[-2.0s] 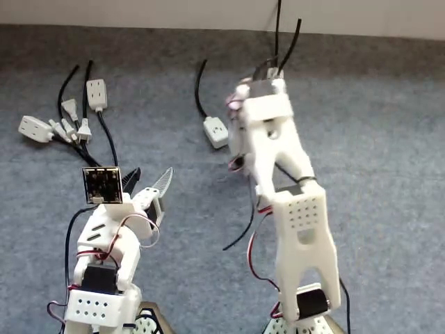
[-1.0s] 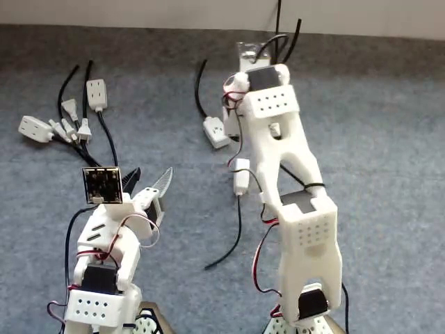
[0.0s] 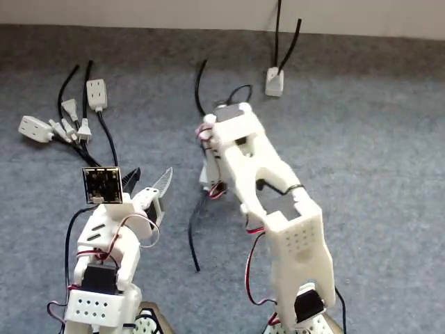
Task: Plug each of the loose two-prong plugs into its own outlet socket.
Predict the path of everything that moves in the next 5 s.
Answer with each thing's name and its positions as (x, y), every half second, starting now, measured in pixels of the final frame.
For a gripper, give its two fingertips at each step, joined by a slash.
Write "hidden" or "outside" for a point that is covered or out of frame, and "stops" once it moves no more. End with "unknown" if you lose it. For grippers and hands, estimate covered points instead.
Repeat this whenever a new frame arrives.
white two-prong plug with black cord: (58, 129) (58, 129) (58, 129) (58, 129) (58, 129) hidden (58, 129) hidden hidden (61, 139) hidden
left gripper: (138, 168)/(172, 168) (139, 168)/(172, 168) (139, 168)/(172, 168) (138, 166)/(171, 165) (131, 155)/(162, 153) (111, 114)/(143, 109) (50, 97)/(81, 90) (45, 119)/(72, 111) (49, 133)/(74, 124) (53, 140)/(76, 132) (63, 141)/(80, 134)
right gripper: (221, 193)/(260, 189) (264, 186)/(300, 184) (308, 178)/(341, 179) (325, 194)/(355, 196) (318, 231)/(340, 232) (313, 254)/(332, 254) stops

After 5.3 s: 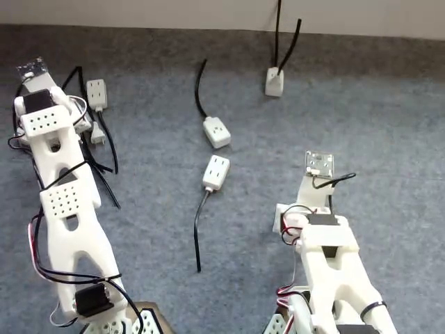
white two-prong plug with black cord: hidden hidden hidden (144, 174) (148, 186) (151, 194) (152, 192) (152, 192) (163, 141) (152, 103) (143, 86)
left gripper: (69, 141)/(82, 136) (74, 139)/(84, 136) (78, 111)/(89, 108) (118, 154)/(130, 155) (141, 191)/(154, 194) (145, 198)/(158, 201) (145, 196)/(158, 199) (145, 196)/(157, 198) (156, 143)/(169, 145) (147, 104)/(160, 103) (137, 84)/(149, 83)

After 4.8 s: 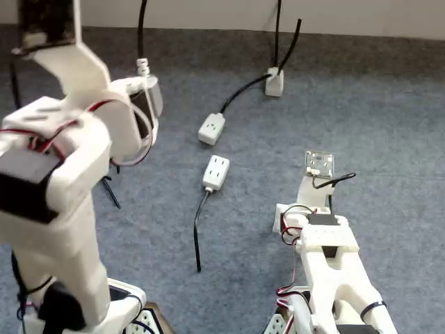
white two-prong plug with black cord: (146, 80) (138, 94) (152, 116) (172, 127) (185, 135) (188, 138) (190, 140) (191, 141) (192, 142) (194, 145) (185, 143)
left gripper: (142, 80)/(155, 78) (130, 91)/(141, 91) (144, 115)/(154, 115) (165, 127)/(172, 125) (178, 136)/(184, 133) (182, 139)/(188, 137) (183, 141)/(189, 138) (186, 144)/(192, 142) (189, 147)/(195, 145) (191, 150)/(198, 149) (182, 149)/(189, 148)
right gripper: (313, 254)/(332, 254) (313, 254)/(332, 254) (313, 254)/(332, 254) (309, 254)/(328, 254) (287, 243)/(305, 239) (267, 225)/(284, 219) (257, 210)/(274, 202) (255, 194)/(272, 187) (255, 178)/(272, 172) (281, 164)/(299, 161) (331, 168)/(350, 169)

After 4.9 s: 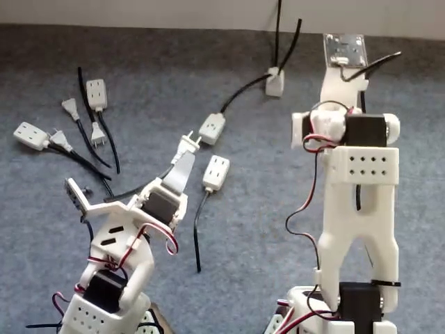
white outlet socket with black cord: (216, 173) (216, 173) (216, 173) (216, 173) (216, 173) (216, 174) (216, 174) (216, 174) (213, 178) (202, 196) (202, 196)
white two-prong plug with black cord: (186, 148) (181, 126) hidden (212, 146) (210, 154) hidden hidden hidden hidden (208, 175) (209, 175)
left gripper: (183, 154)/(190, 152) (178, 130)/(186, 129) (182, 120)/(191, 122) (197, 131)/(207, 136) (204, 149)/(215, 154) (202, 156)/(213, 161) (201, 157)/(212, 162) (202, 157)/(213, 162) (202, 162)/(213, 167) (202, 172)/(213, 176) (203, 172)/(215, 176)
right gripper: (334, 160)/(353, 161) (322, 202)/(341, 204) (309, 230)/(326, 233) (302, 240)/(319, 245) stops

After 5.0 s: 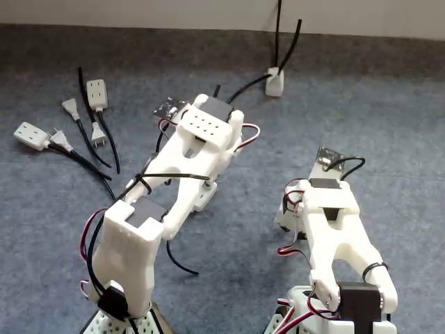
white outlet socket with black cord: (202, 196) (196, 194) (190, 192) (184, 187) (179, 179) (177, 176) (177, 177) (191, 142) (214, 83) (228, 47) hidden
white two-prong plug with black cord: (209, 175) hidden hidden hidden (178, 159) hidden hidden hidden hidden (225, 28) (216, 44)
left gripper: (203, 172)/(215, 176) (195, 173)/(212, 179) (187, 175)/(209, 182) (174, 166)/(203, 174) (159, 149)/(196, 160) (154, 153)/(188, 174) (163, 165)/(184, 191) (182, 134)/(198, 156) (206, 74)/(221, 95) (214, 46)/(231, 69) (198, 63)/(220, 98)

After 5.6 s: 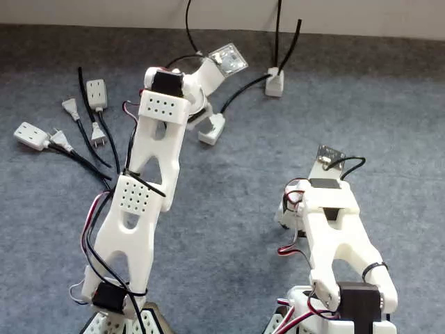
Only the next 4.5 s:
white outlet socket with black cord: (211, 129) (211, 129) hidden (232, 132) (229, 129) (227, 127) (226, 128) (216, 138) (201, 153) (192, 162)
left gripper: (179, 83)/(207, 132) (181, 88)/(210, 130) (199, 115)/(228, 155) (215, 123)/(236, 146) (216, 121)/(234, 138) (203, 111)/(234, 122) (208, 120)/(238, 129) (203, 133)/(230, 143) (191, 147)/(213, 161) (184, 156)/(203, 171)

